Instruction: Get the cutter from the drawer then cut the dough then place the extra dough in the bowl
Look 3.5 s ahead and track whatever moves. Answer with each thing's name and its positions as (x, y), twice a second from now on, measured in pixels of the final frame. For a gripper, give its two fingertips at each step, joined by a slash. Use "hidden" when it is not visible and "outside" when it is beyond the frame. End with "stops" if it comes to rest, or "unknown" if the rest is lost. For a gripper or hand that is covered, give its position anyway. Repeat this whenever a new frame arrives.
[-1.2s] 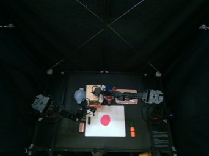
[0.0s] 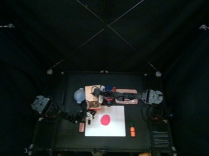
left gripper: (94, 111)/(96, 112) (92, 109)/(94, 112) (89, 107)/(91, 113) (87, 104)/(89, 110) (86, 102)/(88, 108) stops
right gripper: (90, 93)/(90, 94) (91, 95)/(91, 96) (92, 98)/(92, 99) (93, 101)/(93, 103) (93, 102)/(93, 105) stops

